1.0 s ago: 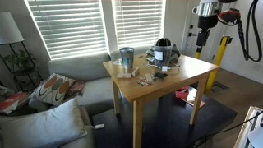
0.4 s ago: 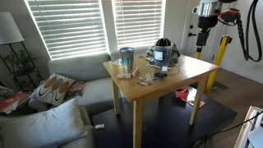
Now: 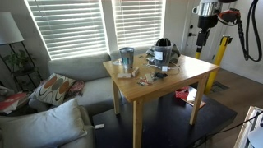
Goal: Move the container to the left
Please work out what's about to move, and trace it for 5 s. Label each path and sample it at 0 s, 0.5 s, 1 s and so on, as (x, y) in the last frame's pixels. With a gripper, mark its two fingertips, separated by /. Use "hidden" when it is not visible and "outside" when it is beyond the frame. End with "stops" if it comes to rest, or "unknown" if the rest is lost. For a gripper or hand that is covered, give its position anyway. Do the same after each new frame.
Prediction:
clear plastic container with white label: (163, 56) (163, 56) (163, 56) (163, 56) (163, 56) (163, 56) (163, 55) (164, 54) (165, 48) (156, 44) (148, 48)
black oval case: (163, 52) (163, 52) (163, 52) (163, 52) (163, 52) (163, 52) (163, 51) (164, 49) (165, 43) (155, 39) (148, 43)
gripper: (203, 45)/(199, 52) (195, 41)/(189, 44) (185, 36)/(175, 34) (179, 45)/(168, 43) (176, 49)/(164, 47) (175, 49)/(163, 47) (172, 51)/(165, 50) (171, 49)/(170, 49) (174, 39)/(174, 39) (166, 32)/(165, 32) (148, 40)/(147, 40)

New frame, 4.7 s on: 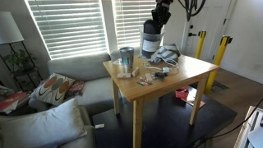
clear plastic container with white label: (150, 43) (145, 53) (140, 62) (136, 71) (138, 78) (138, 78) (134, 78) stops
black oval case: (150, 38) (145, 47) (140, 57) (136, 66) (138, 73) (138, 72) (134, 73) (132, 75) stops
gripper: (159, 34)/(158, 34) (141, 46)/(141, 46) (140, 52)/(139, 52) (142, 59)/(142, 59) (143, 64)/(142, 64) (142, 63)/(142, 64) (139, 64)/(138, 64) (140, 63)/(137, 65) (142, 53)/(138, 56) (162, 33)/(155, 36) (204, 18)/(192, 20)

